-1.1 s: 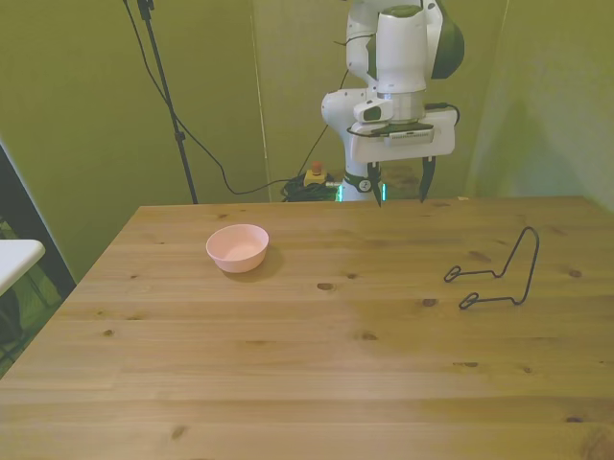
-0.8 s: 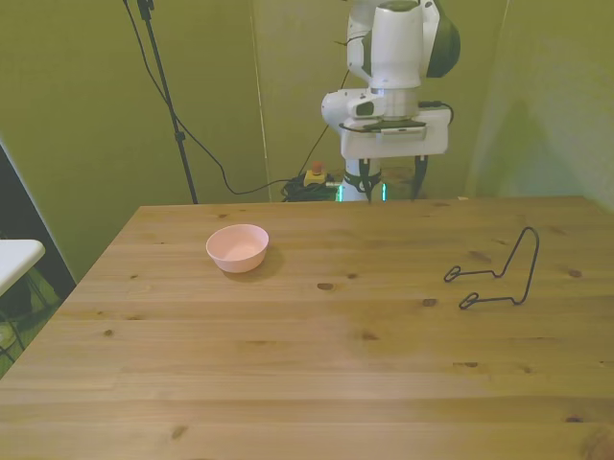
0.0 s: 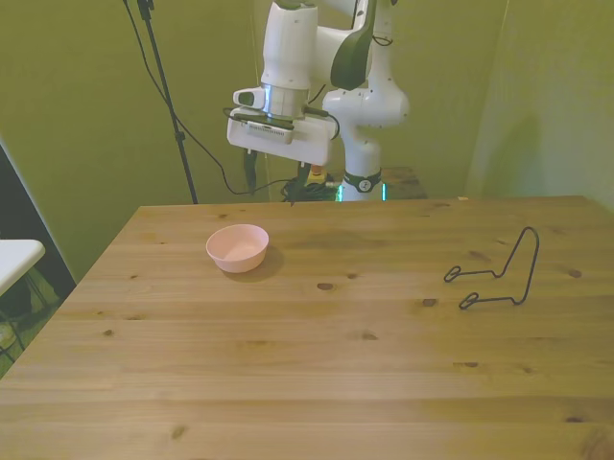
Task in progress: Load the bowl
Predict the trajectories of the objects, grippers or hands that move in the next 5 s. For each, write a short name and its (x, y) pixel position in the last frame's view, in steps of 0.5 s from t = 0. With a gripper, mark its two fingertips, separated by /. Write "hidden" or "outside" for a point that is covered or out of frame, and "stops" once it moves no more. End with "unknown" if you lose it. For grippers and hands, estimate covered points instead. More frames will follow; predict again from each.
pink bowl: (237, 248) (237, 248) (237, 248) (237, 248) (237, 248) (237, 249) (247, 244) (310, 218) (408, 211) (448, 214) (470, 225)
gripper: (254, 191)/(290, 201) (238, 216)/(274, 227) (245, 237)/(281, 248) (242, 243)/(277, 254) (249, 252)/(273, 259) (258, 256)/(265, 258) (270, 248)/(271, 248) (335, 211)/(335, 211) (441, 200)/(441, 200) (484, 183)/(484, 183) (488, 197)/(488, 197)

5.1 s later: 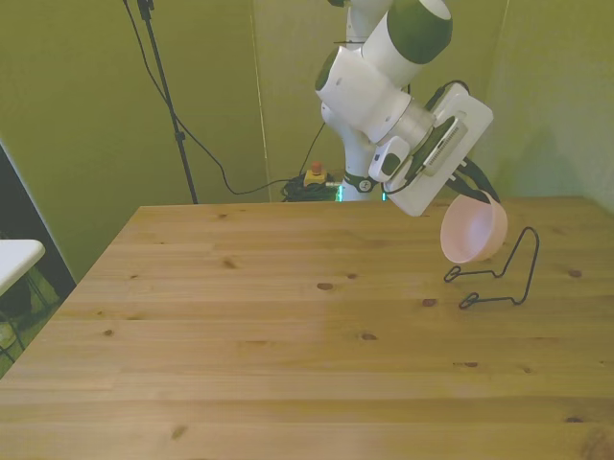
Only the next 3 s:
pink bowl: (474, 227) (491, 239) (497, 248) (497, 255) (495, 258) (495, 261) (497, 264)
gripper: (491, 200)/(491, 200) (507, 209)/(507, 209) (510, 219)/(510, 219) (510, 226)/(510, 226) (507, 230)/(507, 230) (506, 233)/(507, 231) (497, 219)/(508, 200)

